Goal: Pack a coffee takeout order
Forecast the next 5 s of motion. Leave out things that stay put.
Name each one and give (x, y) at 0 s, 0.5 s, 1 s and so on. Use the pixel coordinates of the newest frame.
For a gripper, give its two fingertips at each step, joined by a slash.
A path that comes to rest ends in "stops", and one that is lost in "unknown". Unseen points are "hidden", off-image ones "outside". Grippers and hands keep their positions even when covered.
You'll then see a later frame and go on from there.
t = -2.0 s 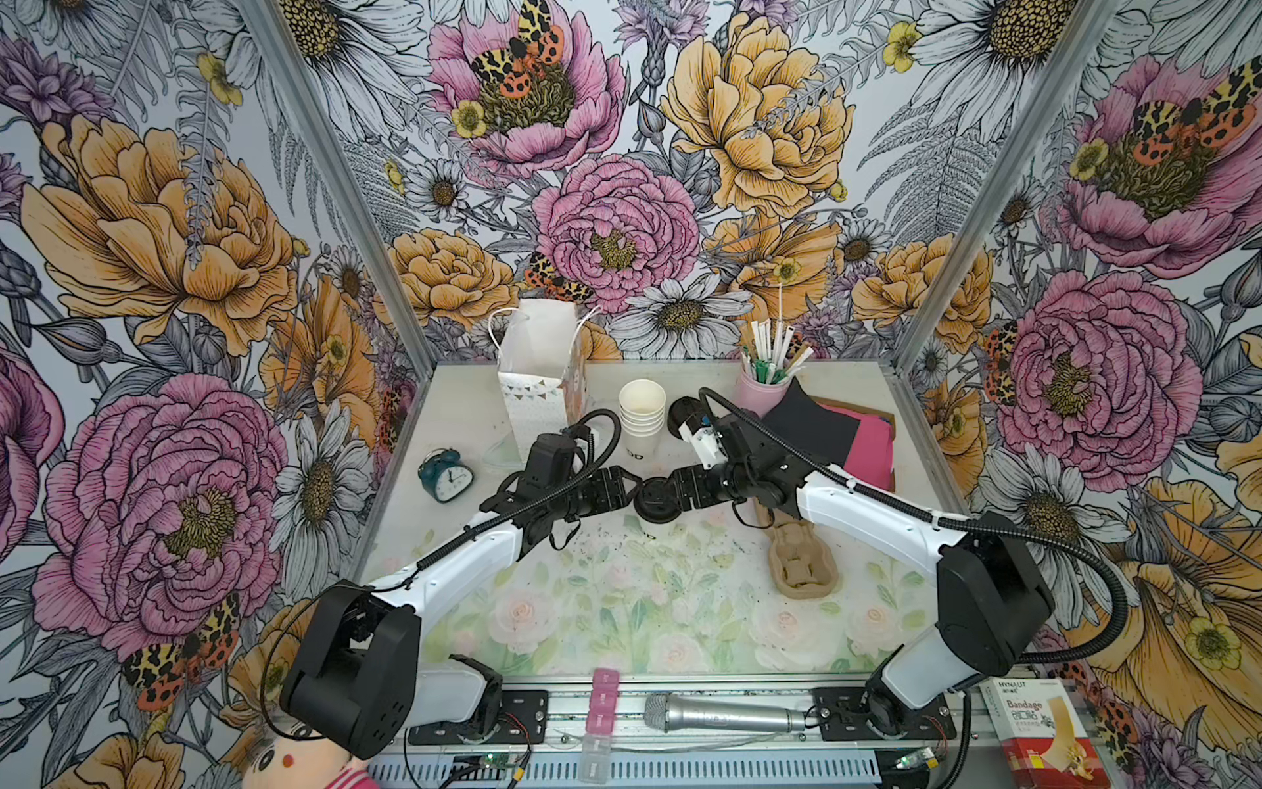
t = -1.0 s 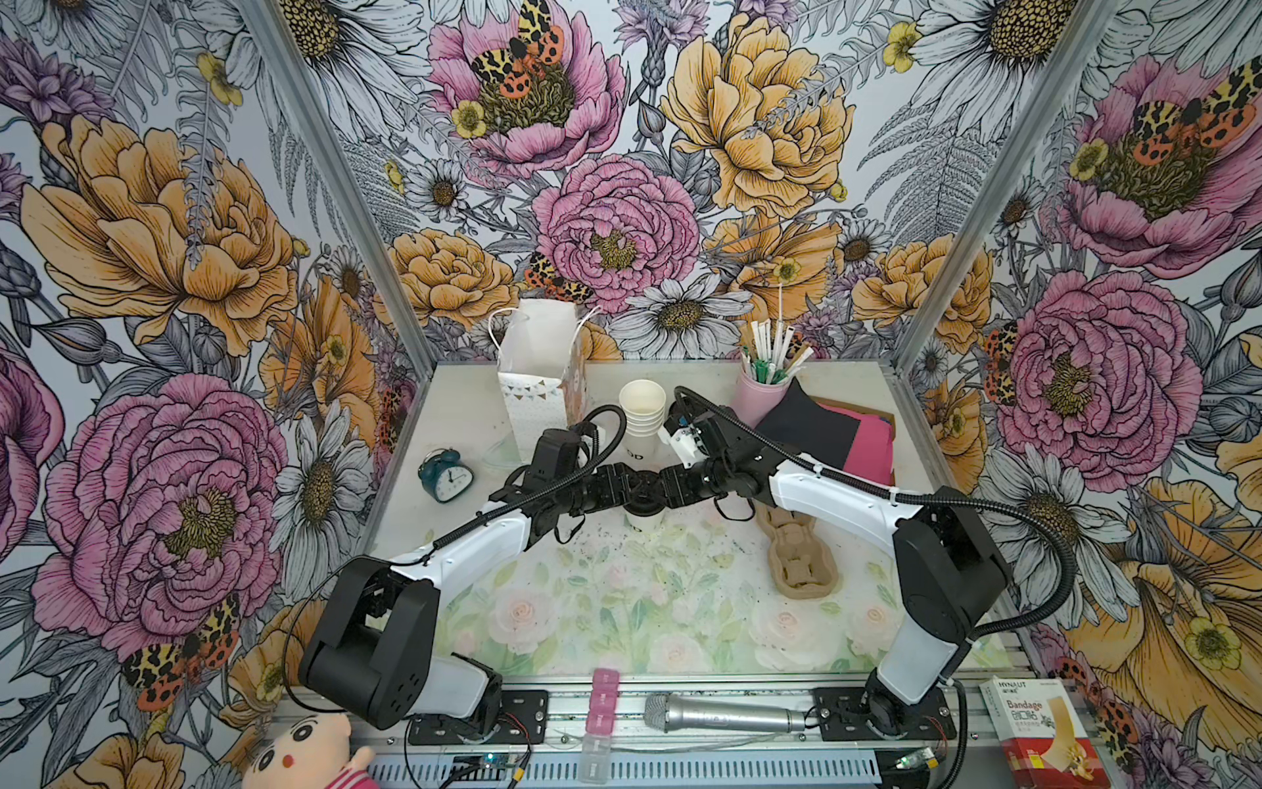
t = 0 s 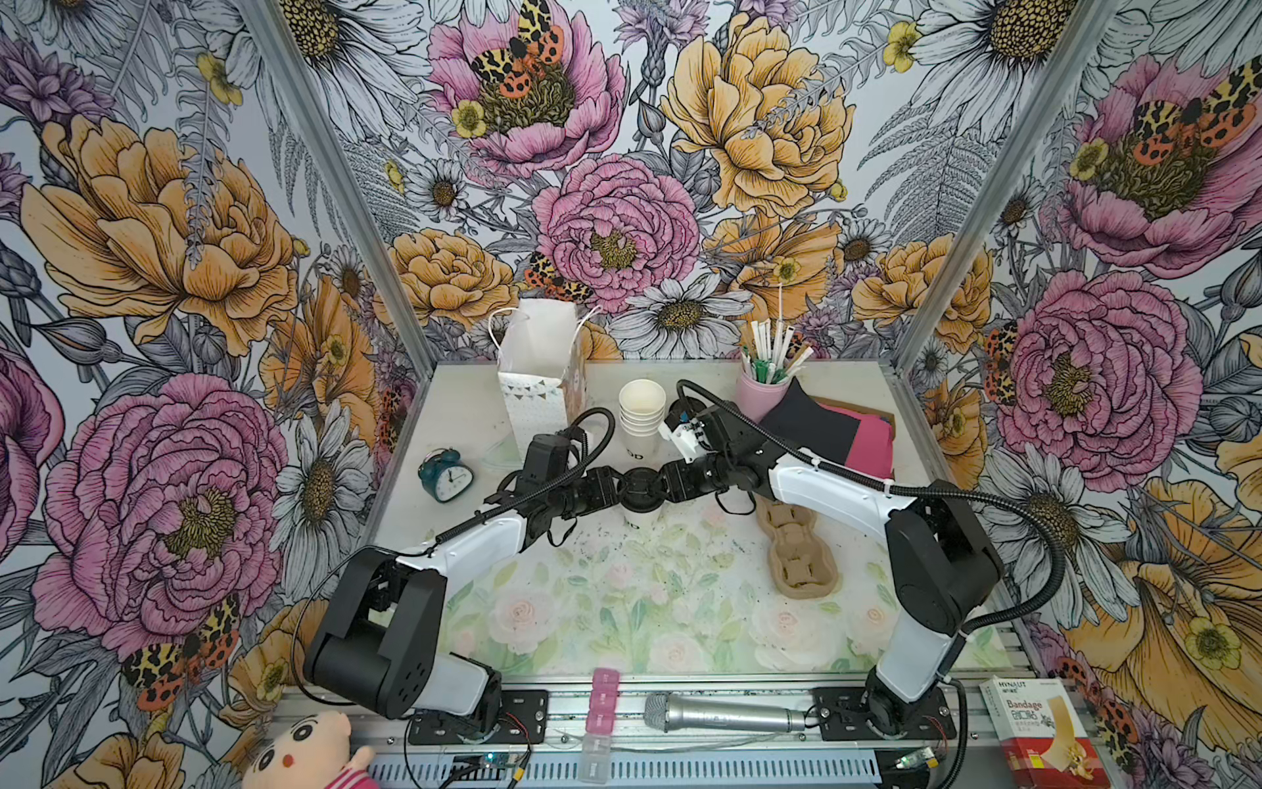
white paper cup with black lid: (643, 497) (643, 497) (643, 497) (643, 497) (643, 497) (643, 497) (643, 497) (643, 497) (643, 497) (690, 479) (719, 465)
robot's left gripper: (613, 491)/(632, 484) (614, 490)/(633, 484) (614, 489)/(634, 483) (614, 489)/(634, 483) (606, 486)/(636, 477) (544, 448)/(586, 436) (532, 474)/(574, 460) stops
robot's right gripper: (648, 491)/(663, 487) (645, 469)/(668, 465) (648, 464)/(671, 461) (648, 466)/(670, 463) (647, 457)/(677, 452) (628, 468)/(666, 446) (629, 503)/(666, 473) (621, 511)/(656, 481) (621, 506)/(653, 480) (664, 489)/(698, 469) (697, 468)/(737, 453)

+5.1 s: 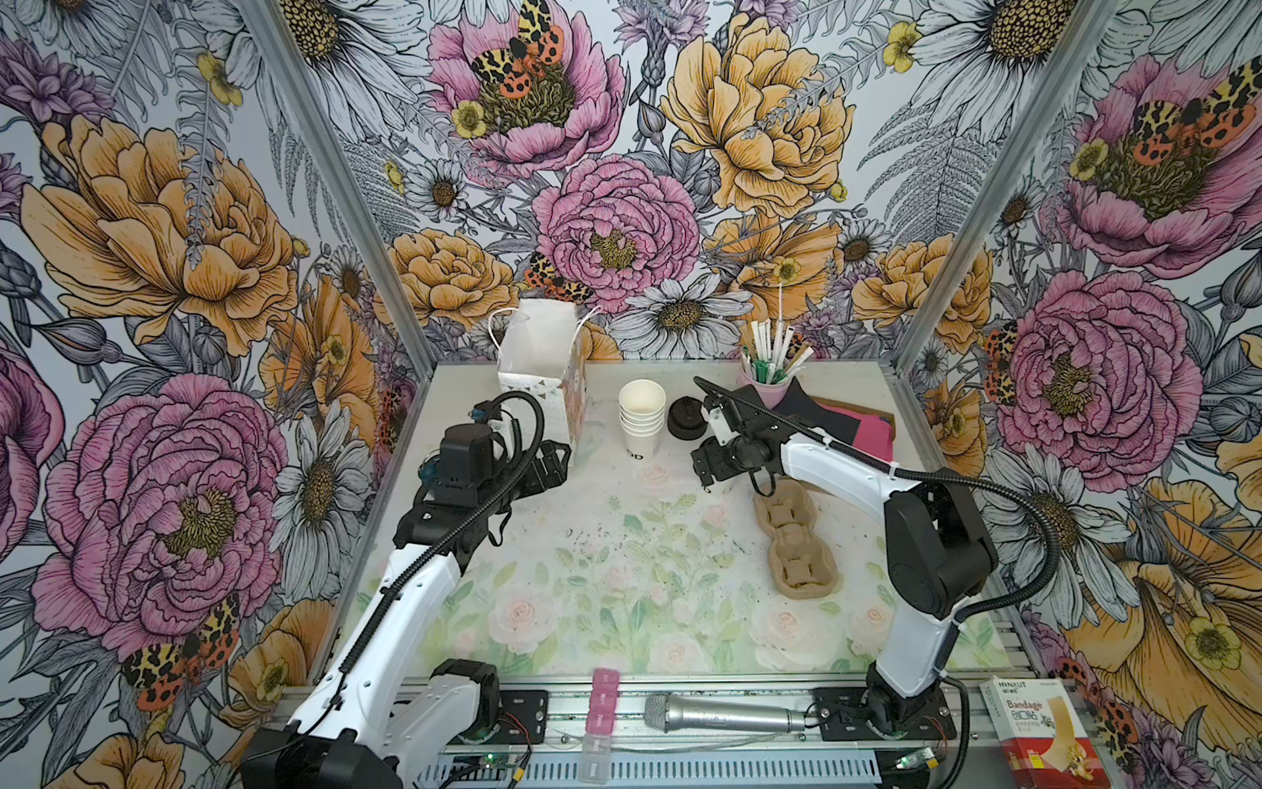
white paper bag: (542, 383) (542, 383) (542, 383) (542, 383) (541, 383) (546, 403) (554, 433) (564, 458) stops
robot's left gripper: (525, 465)/(569, 451) (477, 368)/(531, 358) (468, 326)/(506, 318) (489, 354)/(516, 347) (501, 351)/(510, 349) (514, 363)/(515, 363) (515, 410)/(516, 410) (527, 453)/(528, 452) stops
robot's right gripper: (696, 469)/(737, 453) (712, 421)/(759, 405) (726, 446)/(774, 431) (726, 447)/(773, 433) (728, 456)/(776, 445) (752, 482)/(799, 477) (769, 515)/(821, 513) (776, 524)/(816, 522) (781, 534)/(810, 532) stops

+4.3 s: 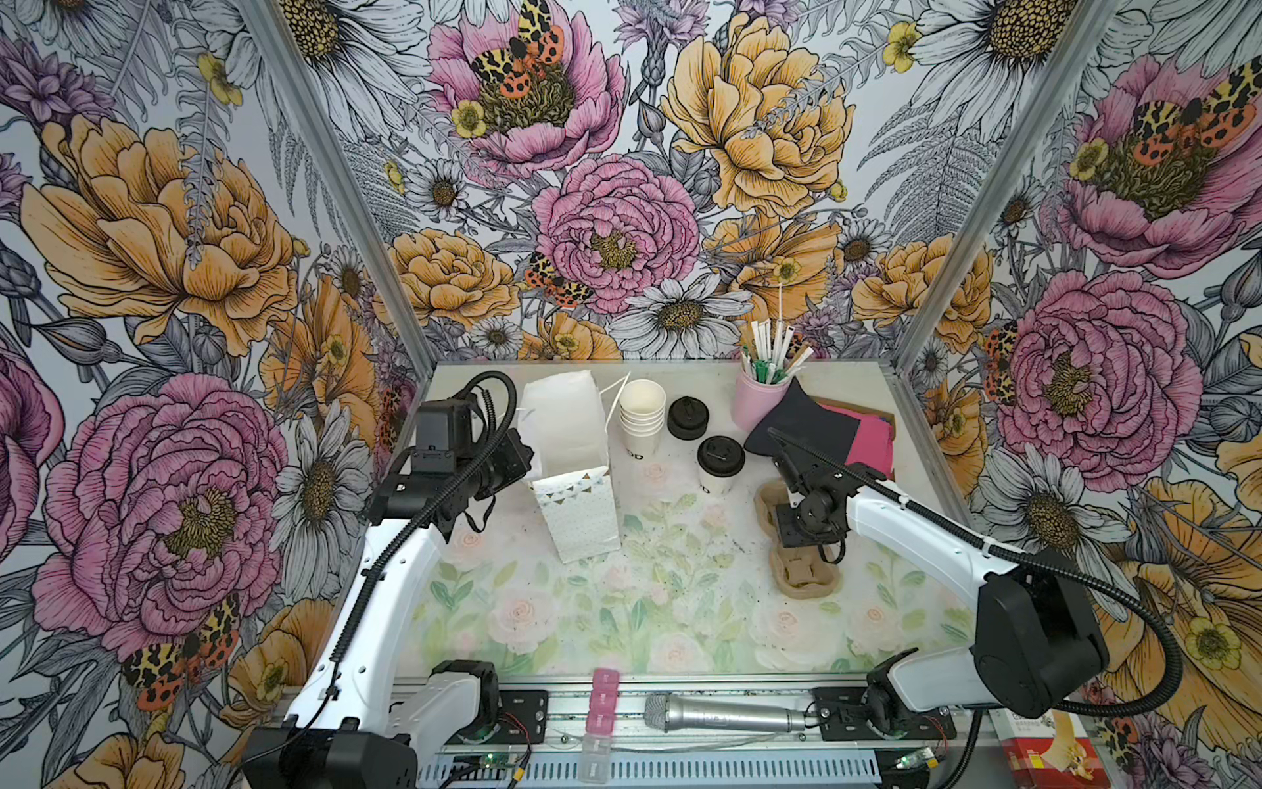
white paper bag: (570, 464) (571, 463) (571, 462) (572, 462) (572, 462) (572, 462) (572, 462) (573, 462) (574, 462) (576, 454) (587, 440)
brown pulp cup carrier: (797, 537) (797, 533) (798, 530) (799, 527) (798, 531) (797, 535) (797, 534) (799, 527) (804, 487) (782, 440) (707, 404)
robot's left gripper: (531, 453)/(532, 452) (532, 452)/(533, 451) (532, 451)/(533, 451) (533, 450)/(534, 450) (535, 449)/(535, 449) (535, 449)/(535, 449) (535, 449)/(536, 449) (535, 449)/(536, 448) (536, 448)/(537, 448) (536, 446)/(537, 446) (548, 428)/(549, 428)
robot's right gripper: (786, 536)/(809, 534) (787, 537)/(804, 535) (788, 532)/(804, 531) (790, 522)/(806, 521) (790, 528)/(807, 527) (787, 535)/(808, 534) (789, 536)/(804, 535) (792, 526)/(806, 525) (796, 490)/(811, 490) (789, 444)/(804, 444) (709, 409)/(725, 406)

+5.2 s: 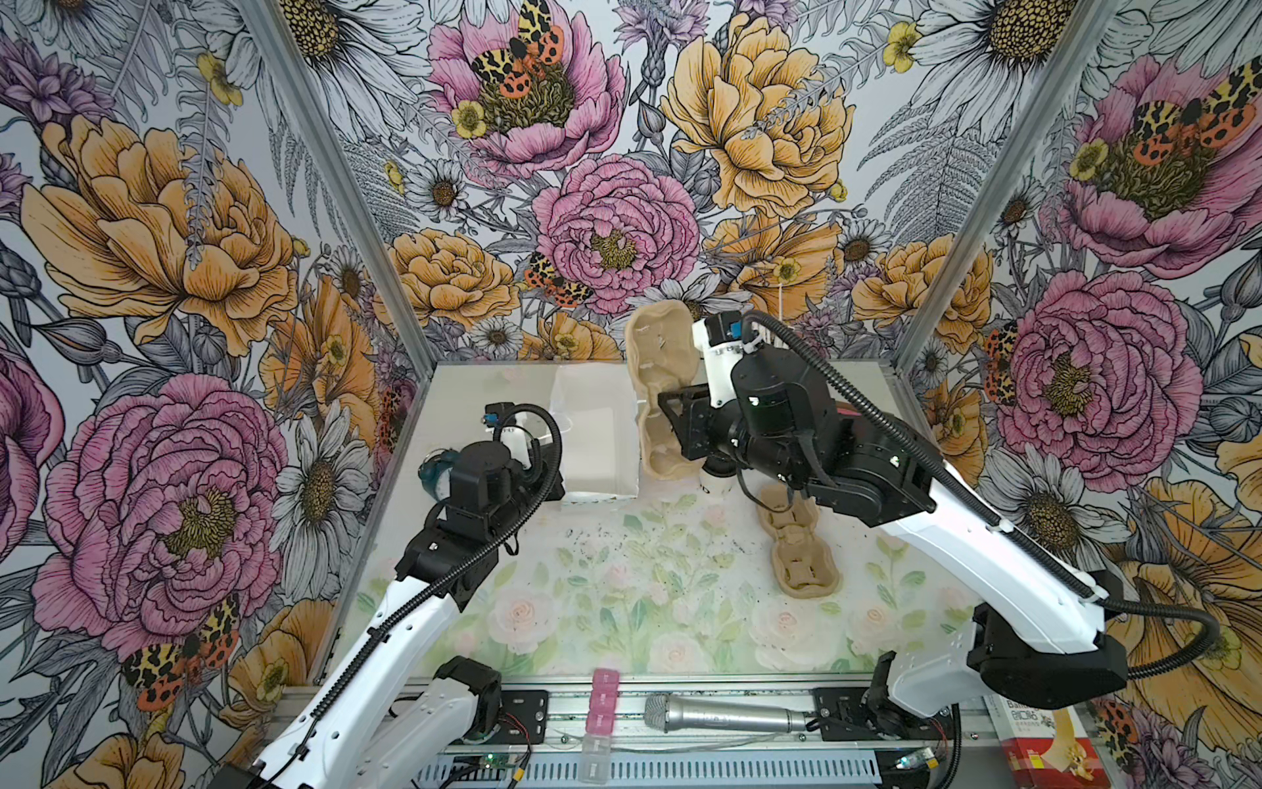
brown pulp cup carrier: (668, 391) (643, 407) (618, 423) (606, 429) (596, 435) (592, 446) (596, 446) (596, 452) (601, 454) (604, 458) (601, 466)
robot's left gripper: (556, 445)/(557, 445) (554, 458)/(555, 458) (553, 465)/(554, 464) (552, 468)/(553, 468) (554, 470)/(555, 470) (555, 470)/(556, 470) (556, 470)/(557, 470) (558, 471)/(559, 470) stops
robot's right gripper: (664, 399)/(680, 396) (585, 409)/(604, 405) (593, 430)/(610, 428) (603, 433)/(620, 431) (580, 438)/(597, 435) (586, 445)/(602, 443) (592, 449)/(608, 446) (588, 460)/(603, 458) (591, 460)/(606, 458) (592, 459)/(607, 457) (587, 469)/(600, 467)

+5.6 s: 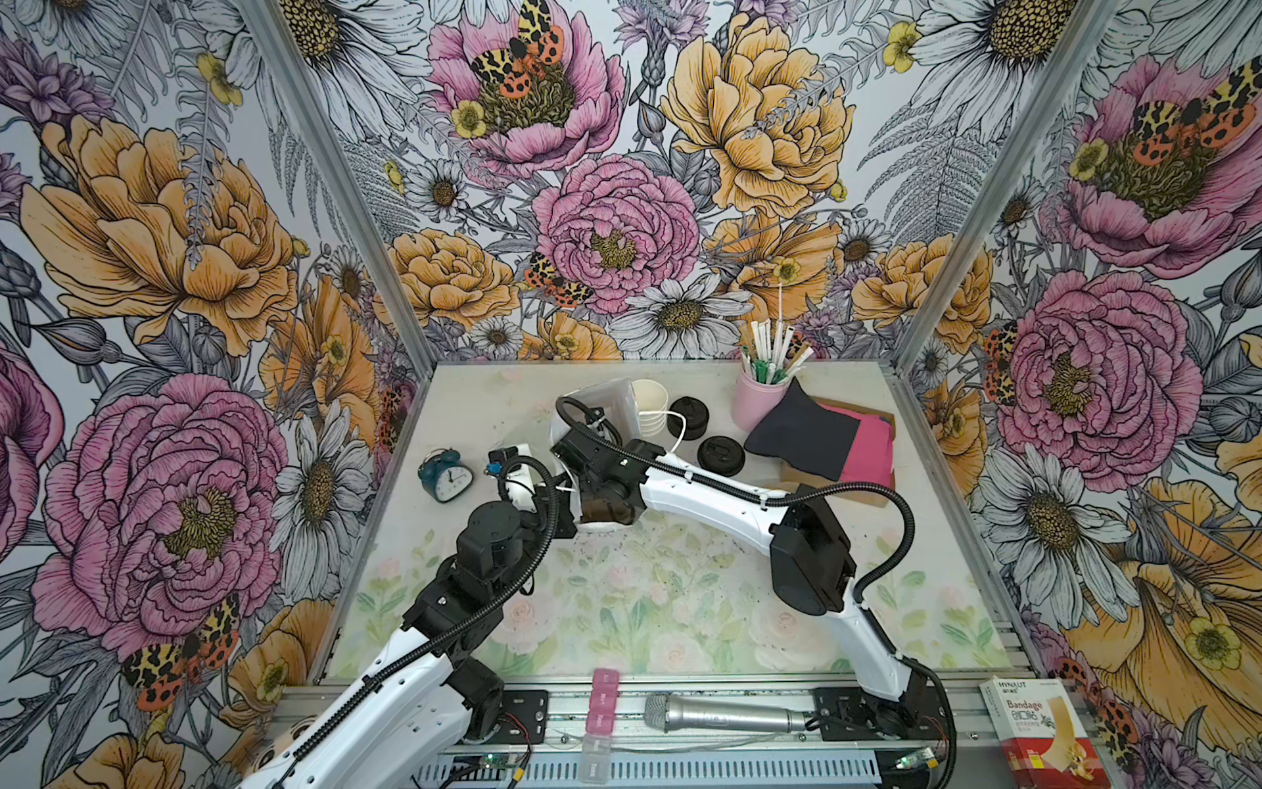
white paper bag: (596, 454) (594, 452) (595, 450) (590, 452) (590, 453) (590, 455) (572, 449) (566, 464) (570, 479) stops
brown pulp cup carrier: (601, 469) (600, 466) (600, 463) (594, 462) (594, 464) (595, 466) (576, 458) (568, 471) (572, 488) stops
robot's left gripper: (571, 475)/(572, 475) (572, 475)/(572, 475) (571, 475)/(572, 475) (565, 473)/(566, 473) (557, 467)/(558, 467) (550, 472)/(551, 472) (534, 468)/(535, 467) (526, 463)/(527, 462) (533, 481)/(533, 480) (526, 484)/(527, 484) (522, 483)/(523, 483)
robot's right gripper: (587, 476)/(601, 474) (583, 478)/(597, 477) (568, 478)/(605, 473) (562, 457)/(612, 450) (565, 445)/(618, 436) (576, 447)/(600, 443) (563, 439)/(584, 435) (547, 399)/(593, 387) (601, 378)/(655, 365) (670, 385)/(721, 379) (708, 416)/(759, 411)

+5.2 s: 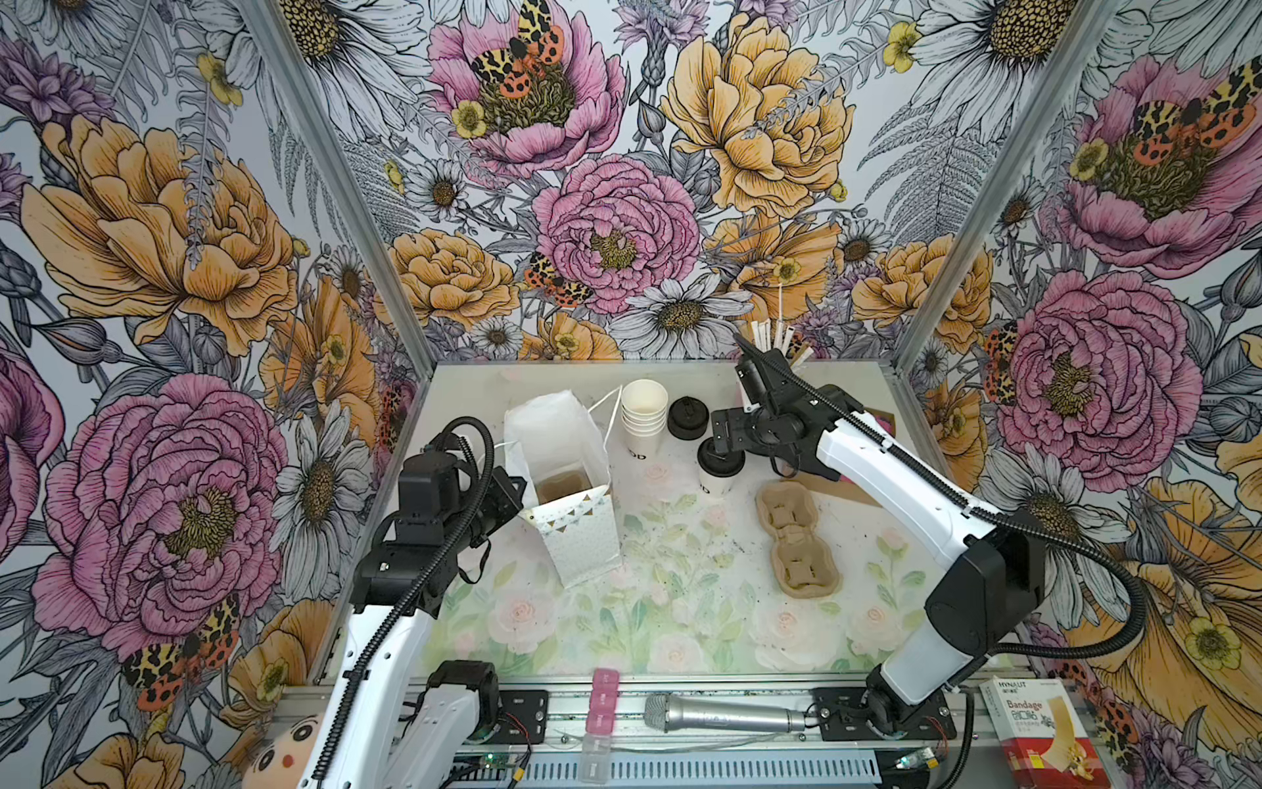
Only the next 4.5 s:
robot's right gripper: (716, 432)/(767, 425) (704, 460)/(752, 450) (698, 462)/(744, 452) stops

